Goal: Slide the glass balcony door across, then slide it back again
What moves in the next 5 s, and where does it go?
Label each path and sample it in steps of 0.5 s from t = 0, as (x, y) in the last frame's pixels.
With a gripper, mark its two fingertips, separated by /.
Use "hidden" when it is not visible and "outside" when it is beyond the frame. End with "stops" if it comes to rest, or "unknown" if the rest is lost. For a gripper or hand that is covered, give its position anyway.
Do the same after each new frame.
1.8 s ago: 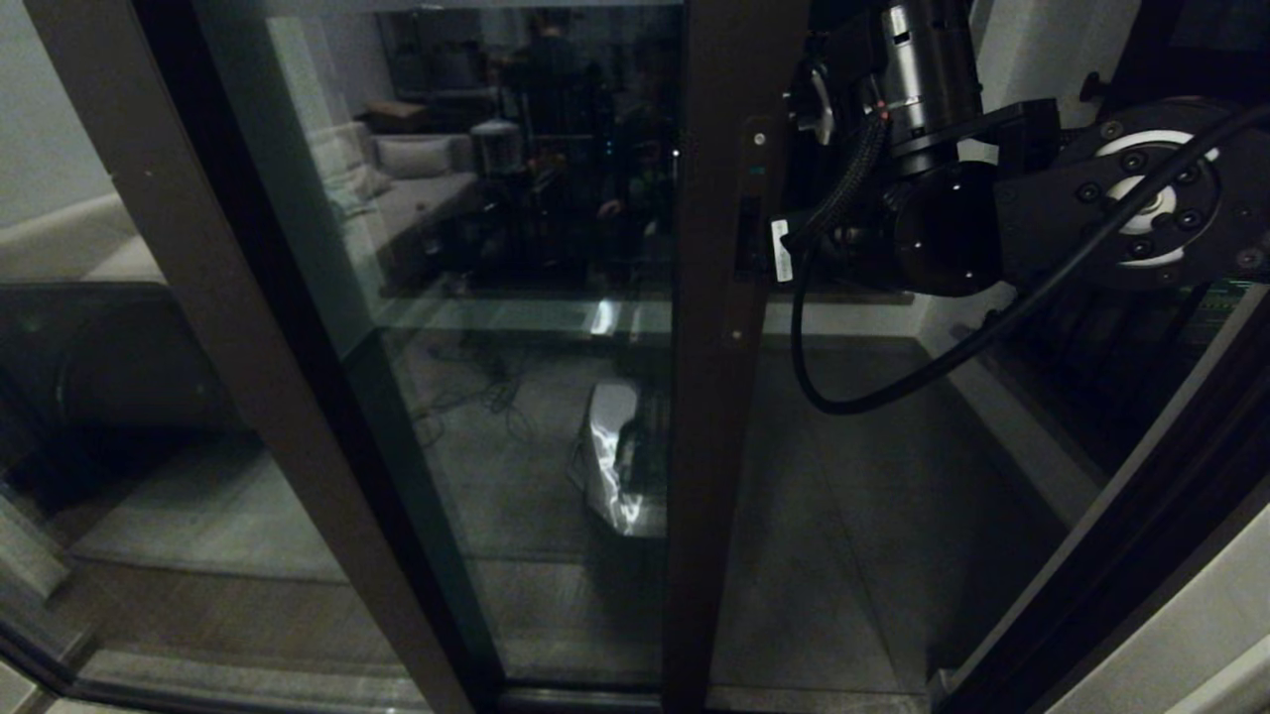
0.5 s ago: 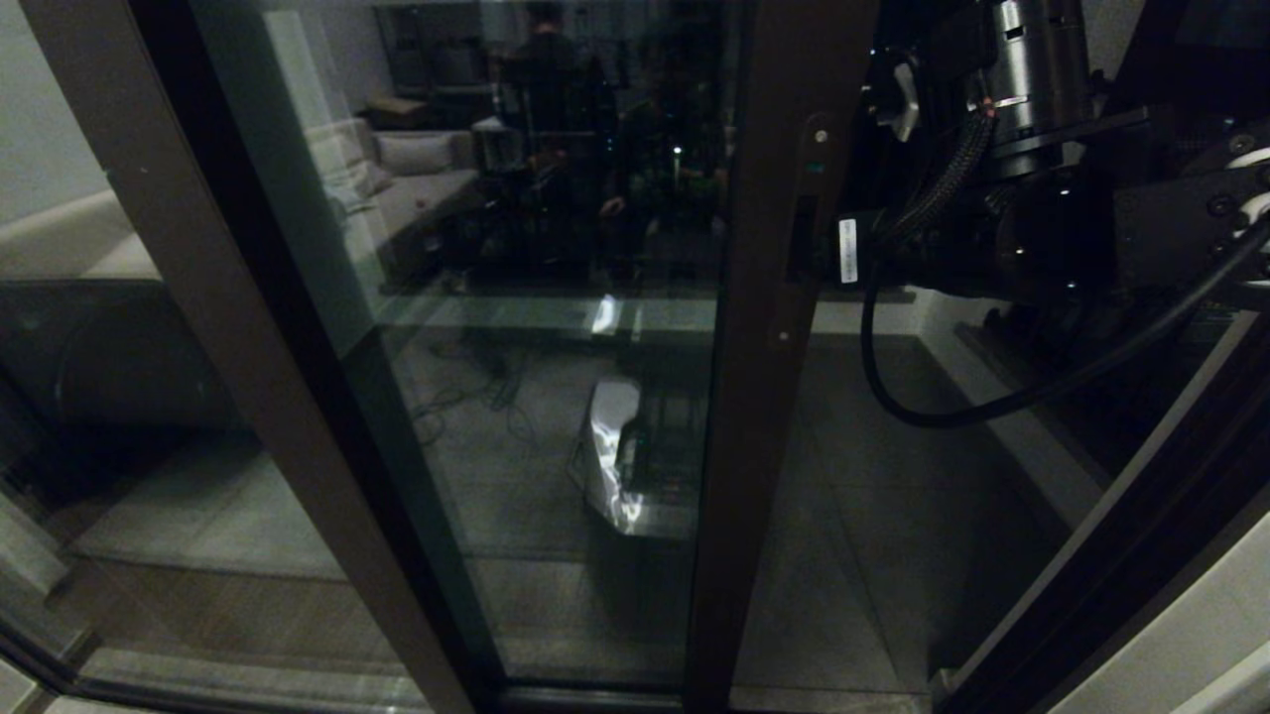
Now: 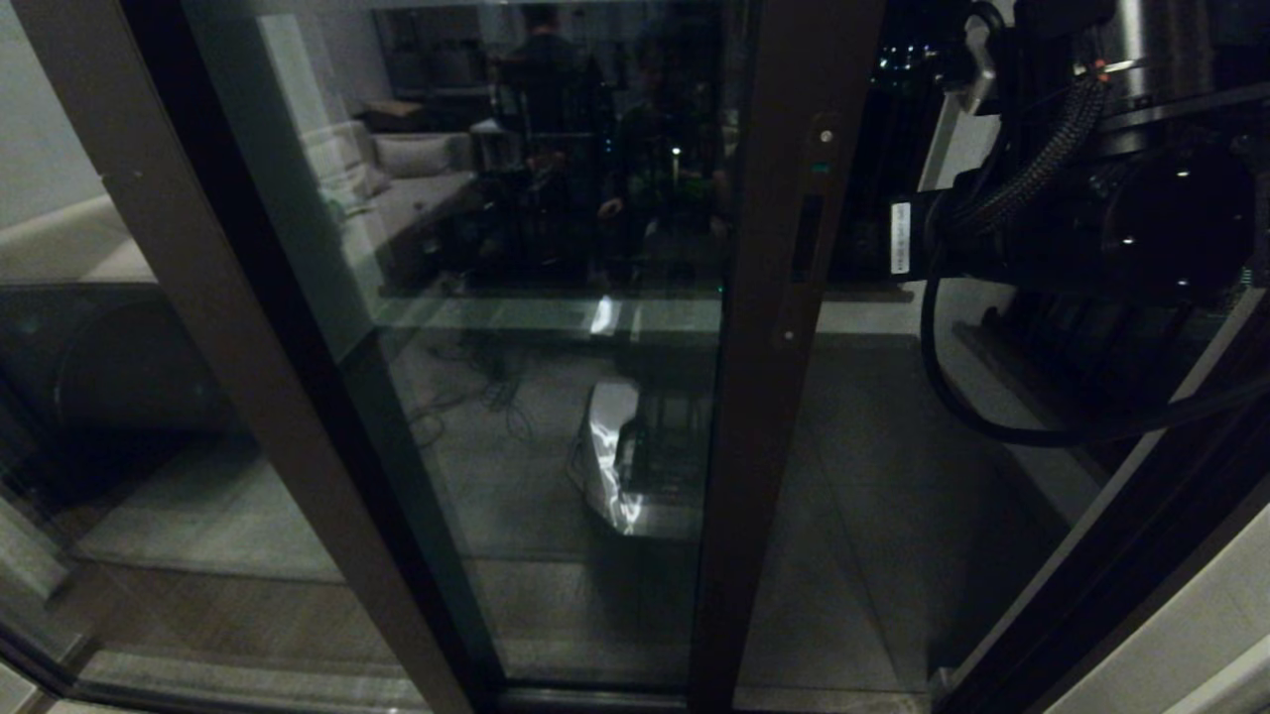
robot's right gripper: (887, 214)/(891, 213) (882, 215)/(886, 215) (882, 203)/(886, 203) (869, 216)/(874, 215) (847, 214)/(852, 214) (850, 219)/(854, 219) (866, 223)/(870, 223) (887, 225)/(891, 224) (884, 224)/(889, 223) (852, 203)/(856, 203) (847, 219)/(851, 218)

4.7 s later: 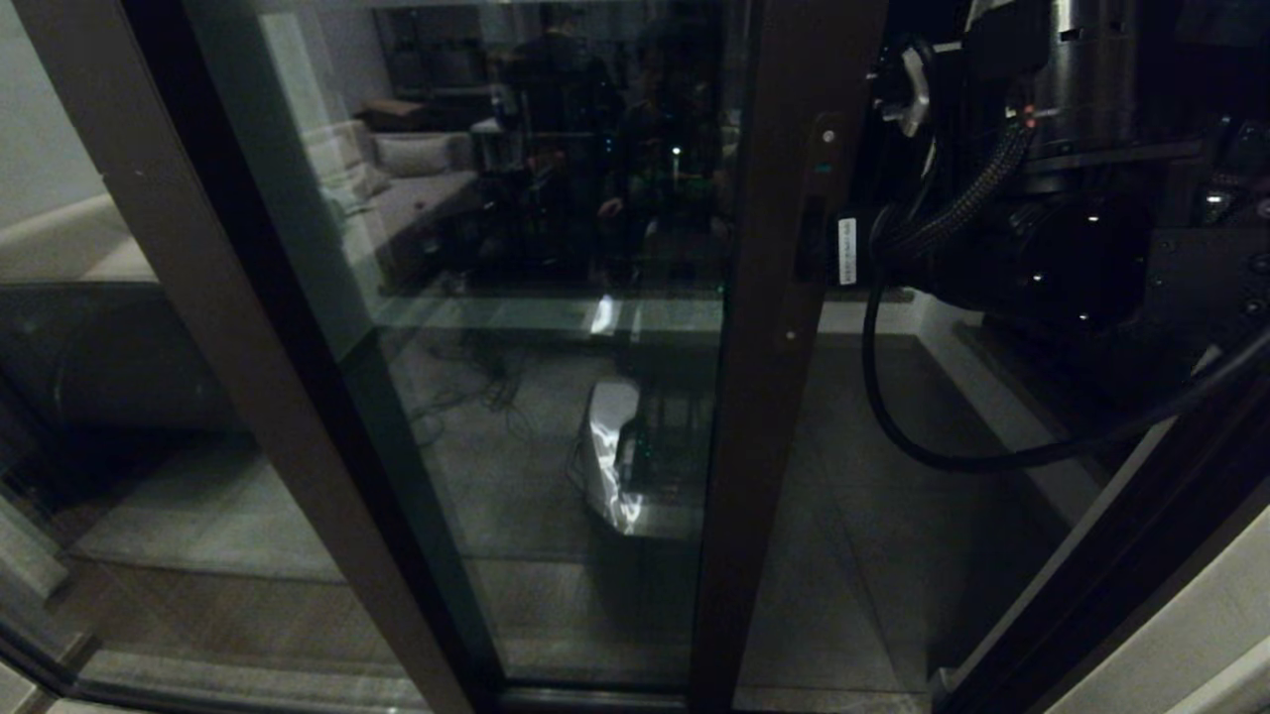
sliding glass door: (514, 341) (515, 341) (516, 341) (529, 341) (543, 341) (556, 341) (569, 341) (581, 341) (597, 340) stops
robot's right gripper: (839, 214)/(844, 213) (860, 218)/(864, 218) (876, 222)/(880, 221) (889, 225)/(893, 225) (905, 228)/(909, 227) (936, 238)/(940, 237) (974, 233)/(978, 232) (1000, 220)/(1004, 219) (1019, 225)/(1024, 224) (1058, 234)/(1063, 234) (1064, 222)/(1069, 221)

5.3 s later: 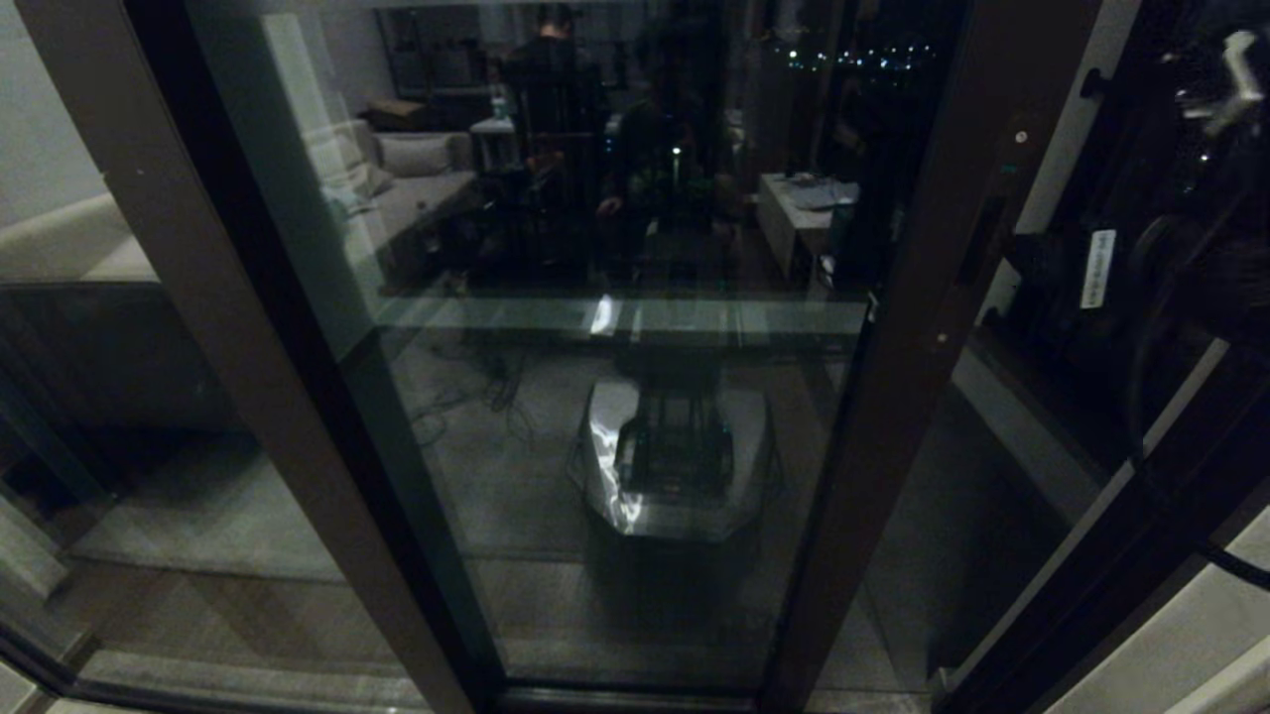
robot's right gripper: (1067, 212)/(1072, 212) outside outside outside outside (1106, 182)/(1112, 181) (1074, 225)/(1079, 225) (1069, 234)/(1075, 234) (1068, 227)/(1074, 226) (1061, 239)/(1067, 239) (1043, 224)/(1049, 223)

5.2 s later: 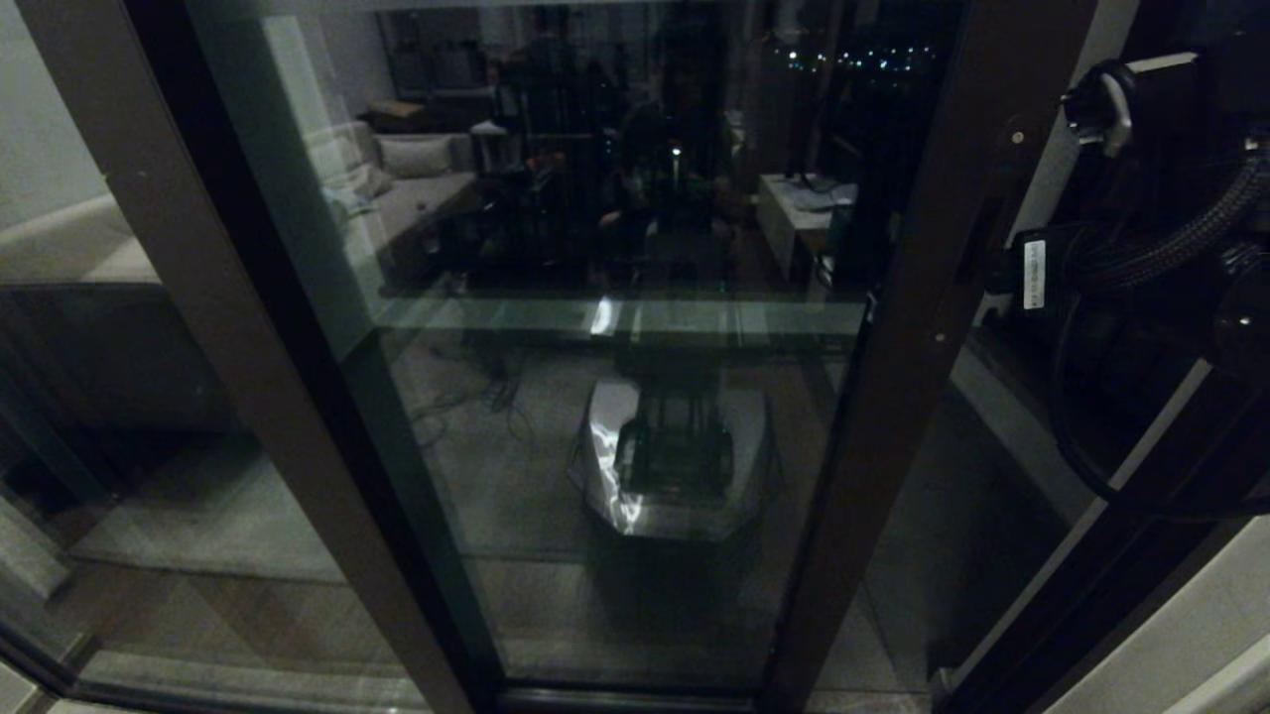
robot's right gripper: (1031, 229)/(1036, 228) (1022, 247)/(1027, 246) (1024, 241)/(1029, 240) (1016, 240)/(1021, 240) (1018, 244)/(1022, 243) (1023, 244)/(1028, 244) (1029, 240)/(1033, 240) (1028, 249)/(1032, 248) (1036, 251)/(1040, 250) (1045, 252)/(1050, 252) (1053, 254)/(1058, 253)

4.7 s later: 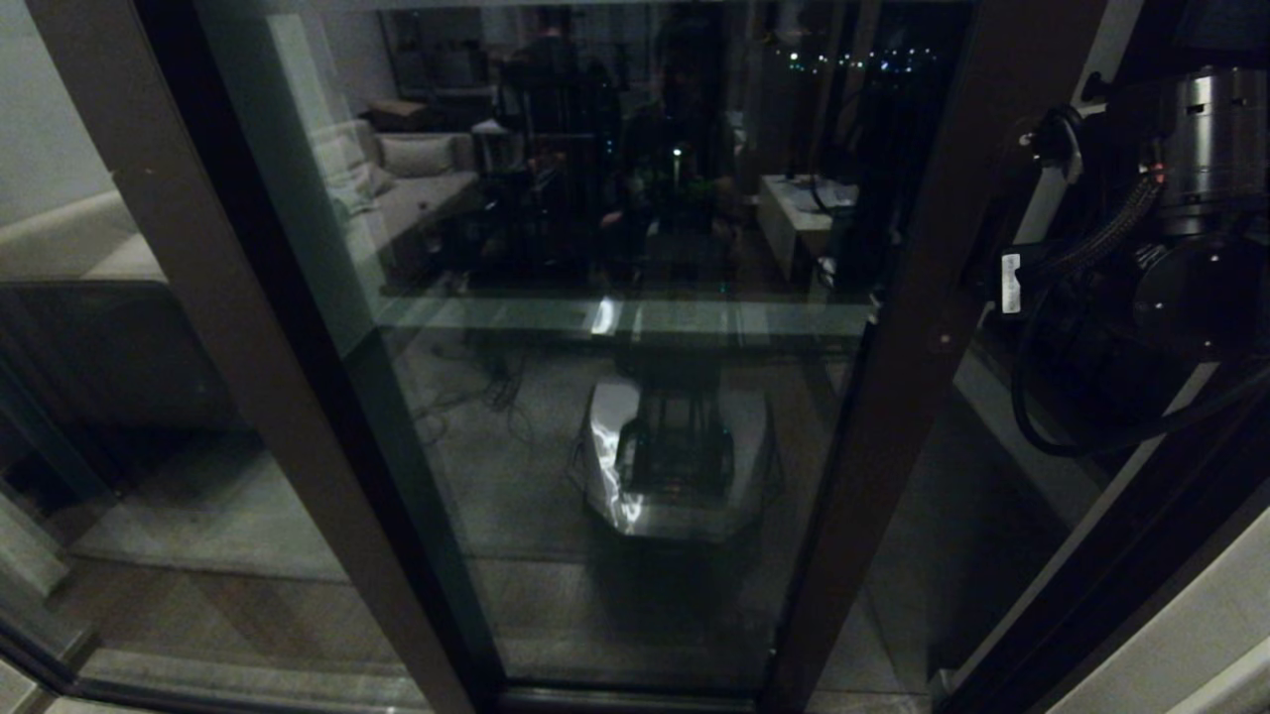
sliding glass door: (605, 339) (610, 339) (627, 339) (646, 339) (647, 339) (647, 339) (647, 339) (657, 339) (680, 339) (693, 339) (701, 339)
robot's right gripper: (1050, 253)/(1055, 253) (1056, 255)/(1061, 254) (1067, 255)/(1072, 255) (1092, 255)/(1097, 255) (1110, 257)/(1115, 257) (1115, 251)/(1121, 250) (1126, 243)/(1131, 243) (1147, 244)/(1153, 243) (1175, 244)/(1180, 244) (1217, 249)/(1222, 249) (1256, 250)/(1262, 250)

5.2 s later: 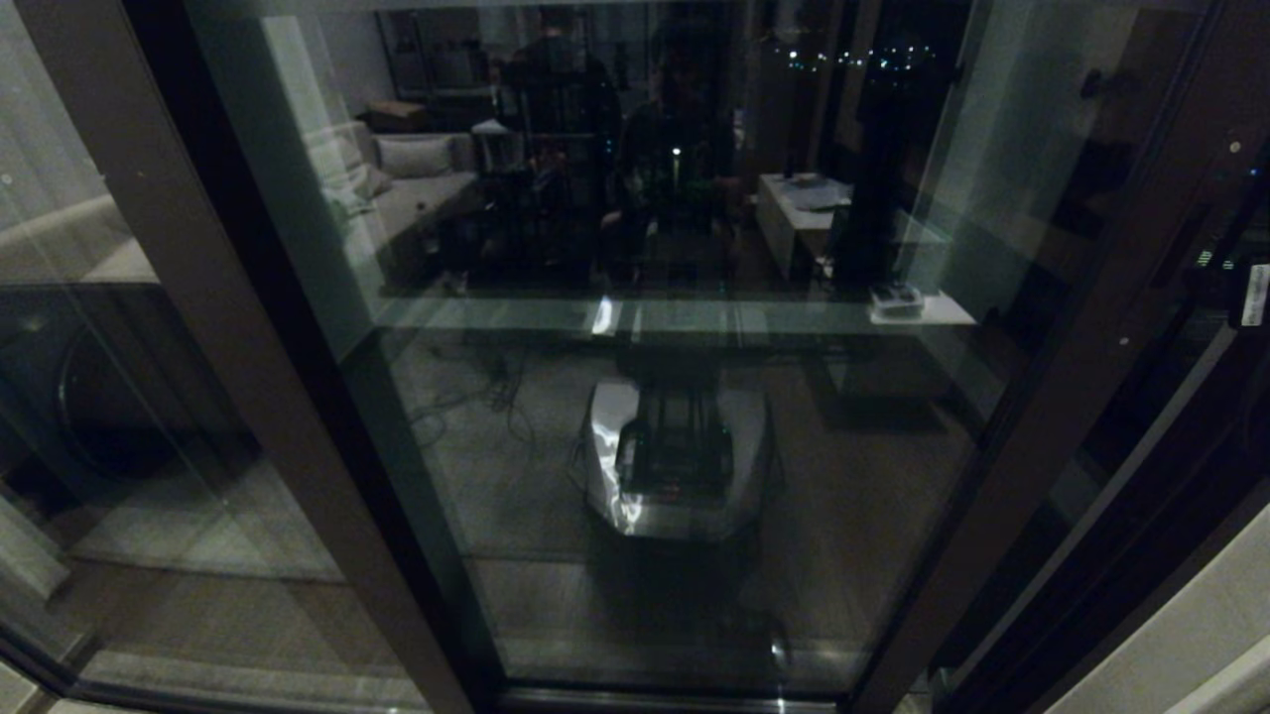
robot's right gripper: (1249, 251)/(1255, 251) (1227, 244)/(1232, 244) (1249, 247)/(1254, 247) outside (1258, 225)/(1265, 224) (1210, 220)/(1216, 220) (1196, 217)/(1202, 216) (1175, 227)/(1180, 227) (1167, 231)/(1172, 231) (1158, 231)/(1162, 231) (1143, 238)/(1148, 238)

